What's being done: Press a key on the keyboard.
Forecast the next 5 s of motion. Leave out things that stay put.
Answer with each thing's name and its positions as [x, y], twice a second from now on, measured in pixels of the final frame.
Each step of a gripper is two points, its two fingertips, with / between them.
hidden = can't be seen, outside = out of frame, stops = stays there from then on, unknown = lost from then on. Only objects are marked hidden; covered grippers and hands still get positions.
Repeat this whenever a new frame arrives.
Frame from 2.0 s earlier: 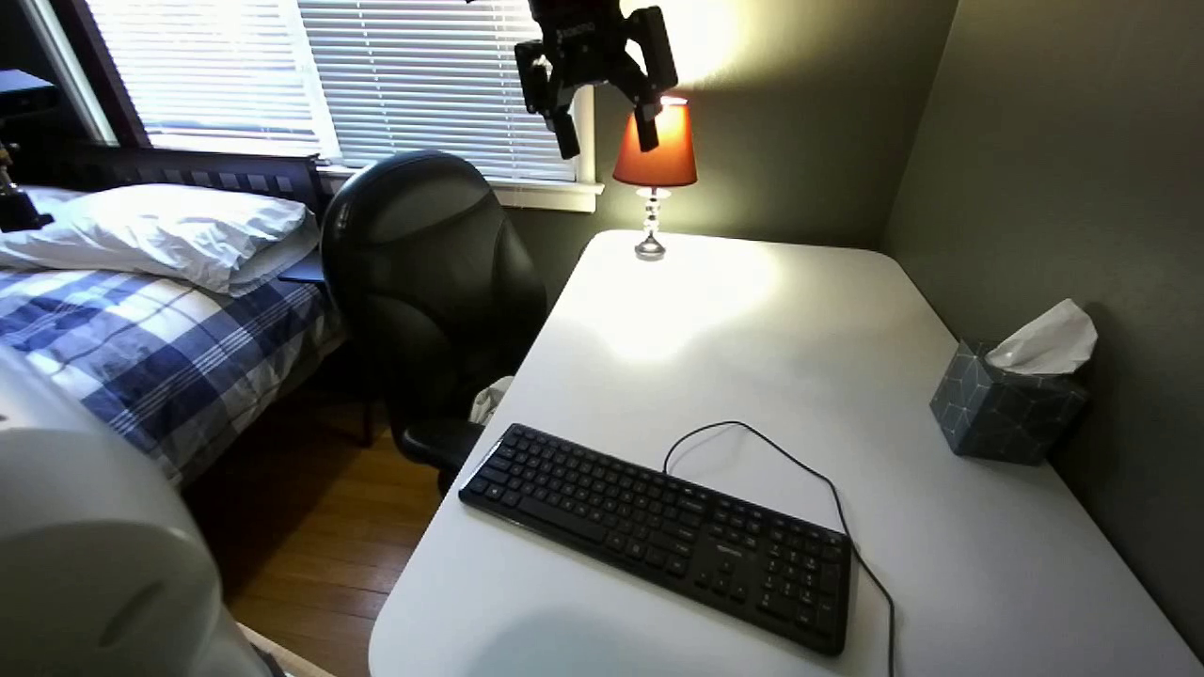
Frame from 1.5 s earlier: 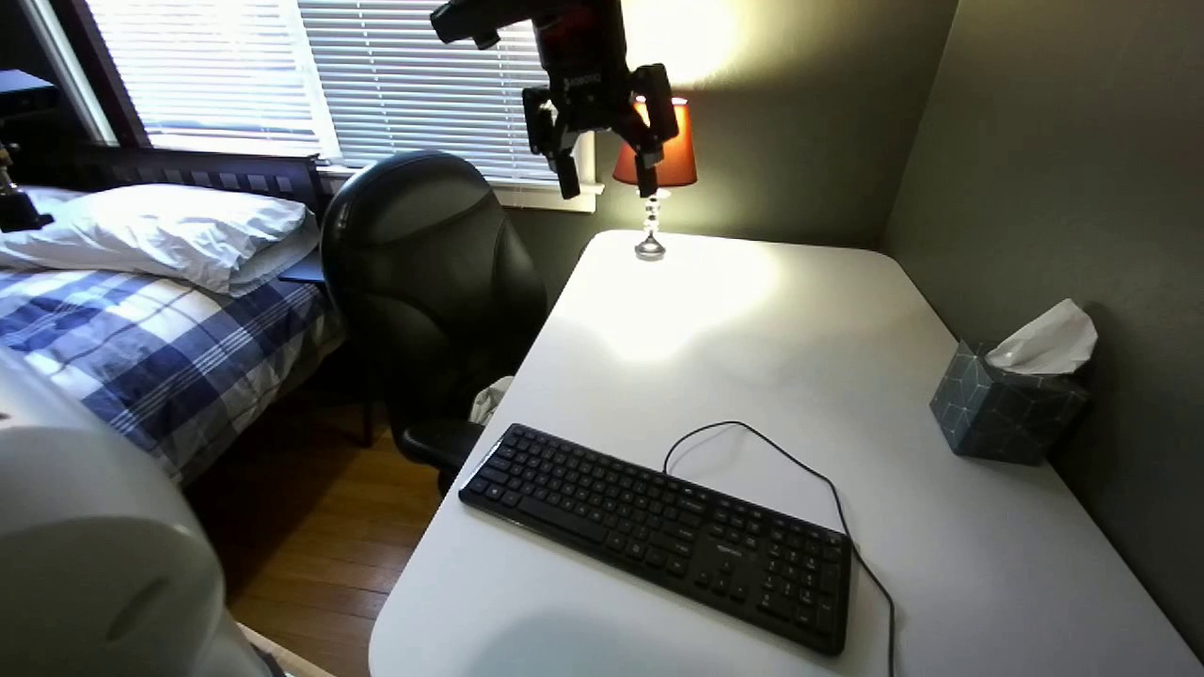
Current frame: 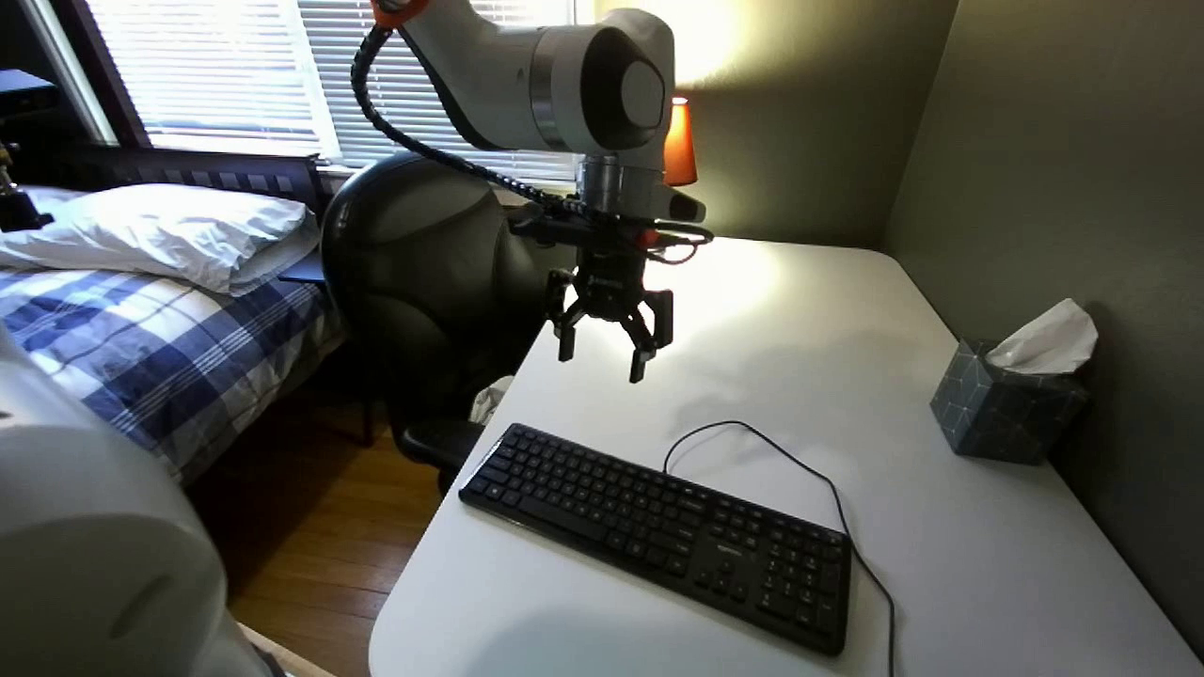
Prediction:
gripper: [637, 382]/[571, 363] [644, 404]/[579, 388] [647, 406]/[580, 390] [646, 437]/[580, 418] [627, 455]/[591, 443] [617, 455]/[616, 455] [626, 464]/[626, 464] [637, 474]/[636, 474] [641, 480]/[640, 480] stops

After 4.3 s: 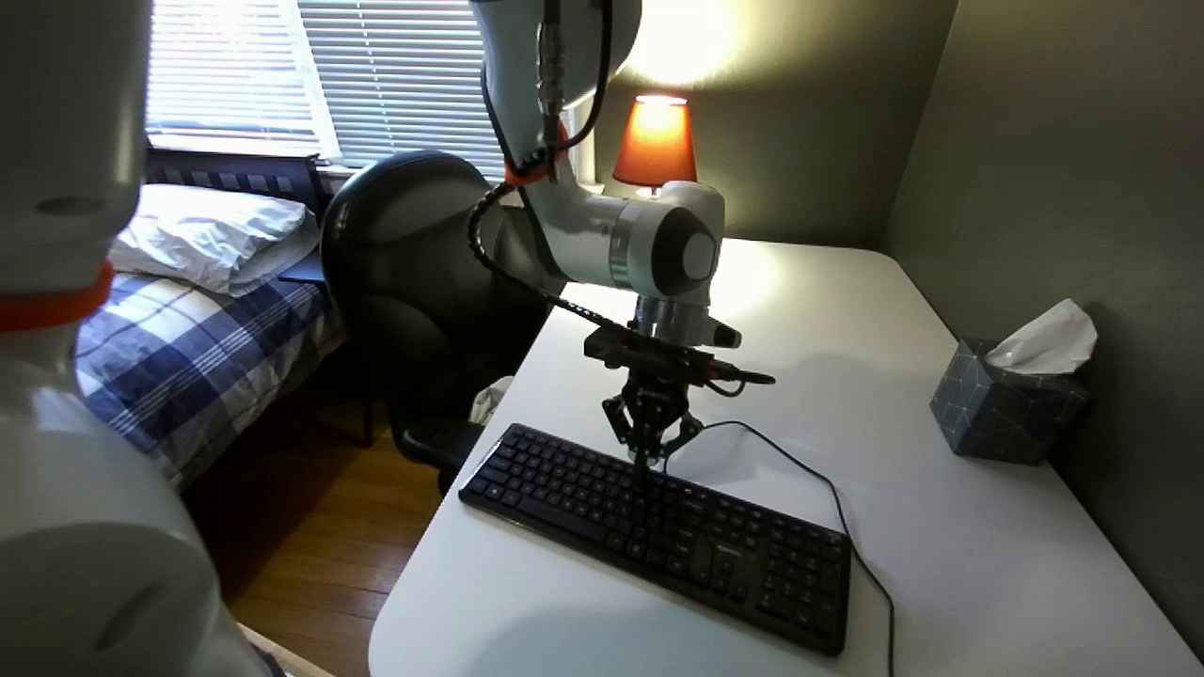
gripper: [642, 482]/[641, 482] [640, 486]/[640, 486] [640, 488]/[639, 487] [642, 488]/[641, 488] [643, 487]/[643, 487] [644, 487]/[643, 487] [644, 487]/[643, 486] [647, 479]/[646, 479] [662, 475]/[631, 465] [682, 455]/[616, 435] [680, 426]/[612, 406]

